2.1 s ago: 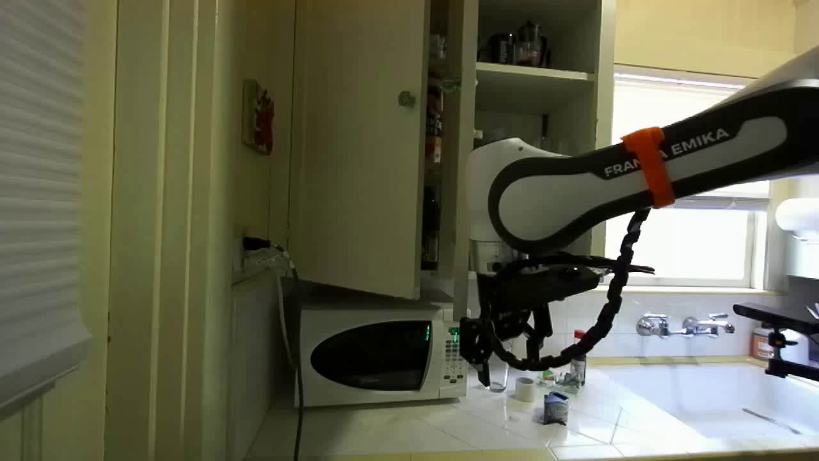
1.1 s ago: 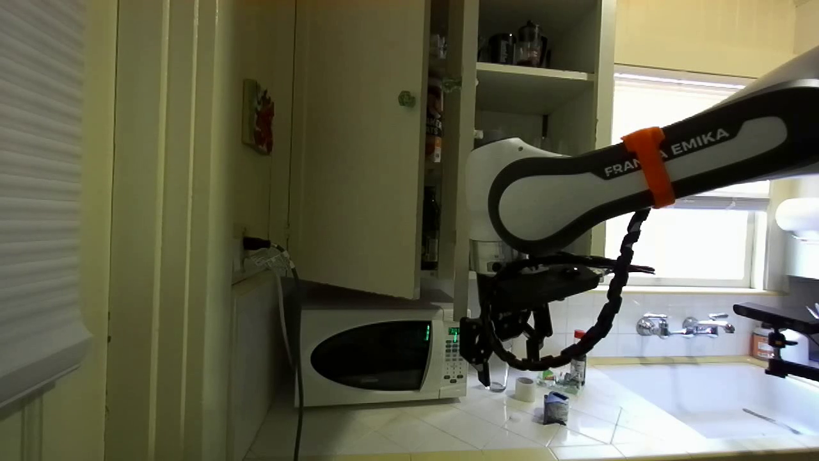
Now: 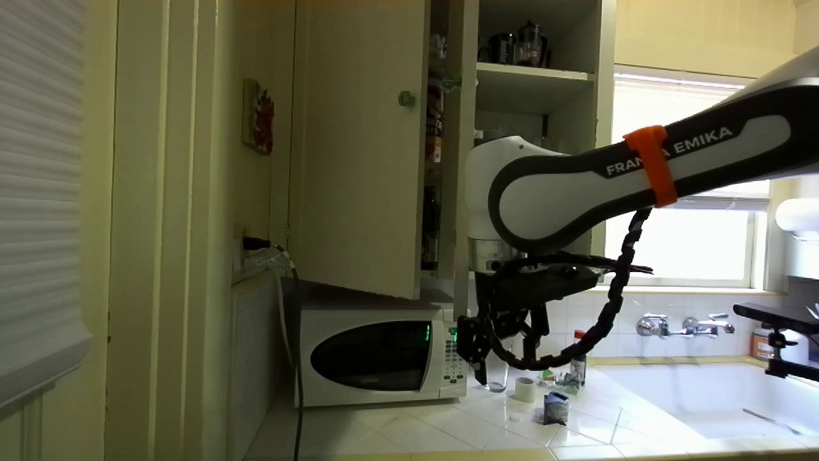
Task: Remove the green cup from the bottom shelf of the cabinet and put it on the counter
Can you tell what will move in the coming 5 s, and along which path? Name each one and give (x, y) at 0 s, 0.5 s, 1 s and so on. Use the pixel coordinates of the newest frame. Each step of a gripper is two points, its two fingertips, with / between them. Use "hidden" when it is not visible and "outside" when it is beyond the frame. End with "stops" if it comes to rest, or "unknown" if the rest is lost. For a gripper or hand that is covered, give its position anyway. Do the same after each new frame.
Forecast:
gripper: (528, 362)/(484, 380) (518, 389)/(469, 422) (578, 428)/(515, 458) (613, 411)/(548, 430) (631, 391)/(576, 399) (624, 375)/(583, 382) (614, 365)/(576, 375) (607, 348)/(577, 355) (587, 325)/(560, 322) (579, 315)/(551, 309) (564, 251)/(536, 241)

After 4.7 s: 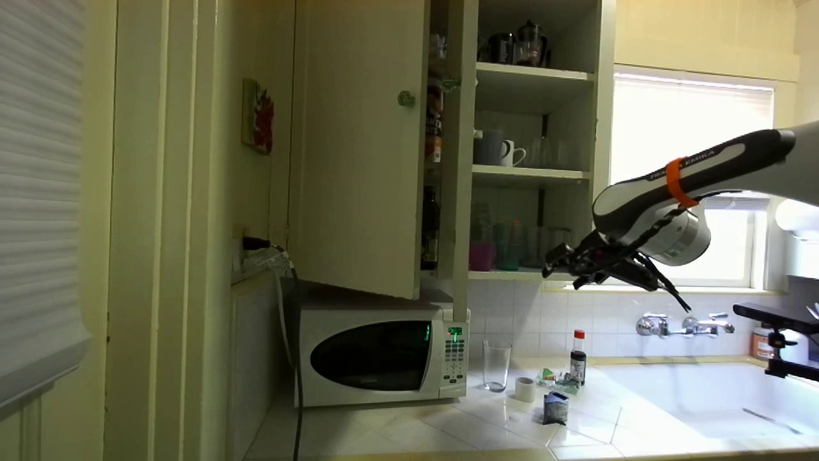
gripper: (574, 286)/(545, 276) (553, 244)/(525, 240) (558, 250)/(529, 254) (566, 265)/(536, 261) (563, 257)/(533, 256) (547, 262)/(518, 264) (543, 256)/(515, 257) (526, 259)/(499, 260) stops

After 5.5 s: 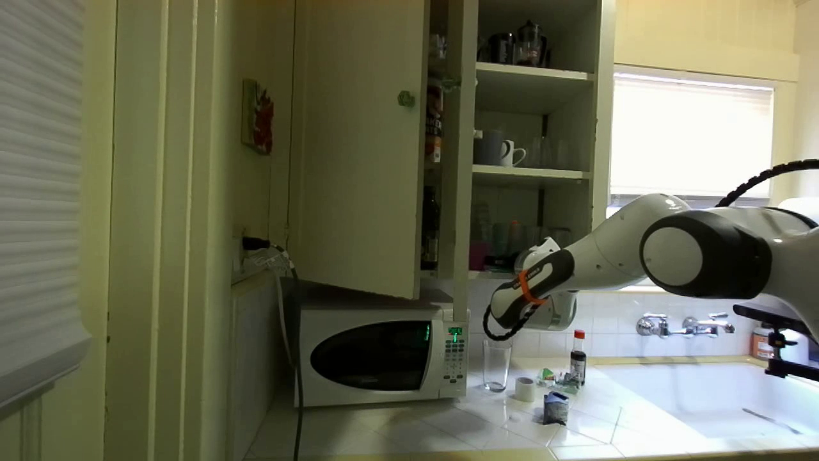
green plastic cup: (508, 247) (507, 247) (512, 247) (560, 248) (595, 291) (638, 383) (633, 391) (631, 416) hidden hidden hidden
orange-capped marker: (512, 243) (511, 243) (513, 243) (560, 245) hidden hidden hidden hidden hidden hidden hidden
gripper: (515, 262)/(489, 260) (510, 263)/(490, 262) (515, 263)/(493, 262) (567, 268)/(541, 264) (603, 315)/(571, 309) (655, 397)/(617, 387) (648, 402)/(611, 394) (658, 426)/(622, 419) (637, 425)/(603, 421) (619, 426)/(587, 424) (617, 433)/(585, 431)

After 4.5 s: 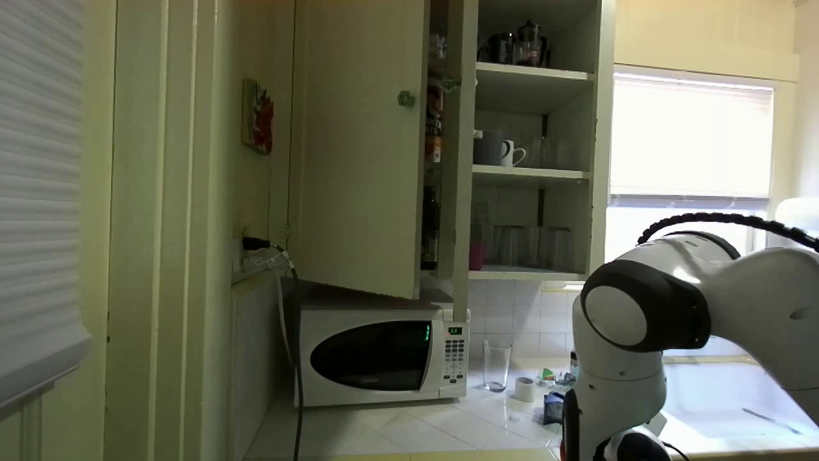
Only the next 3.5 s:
gripper: (619, 424)/(587, 423) (617, 433)/(585, 431) (623, 434)/(583, 433) (640, 441)/(598, 439) (663, 443)/(618, 438) (656, 407)/(618, 411) (681, 378)/(646, 392) (685, 352)/(654, 374)

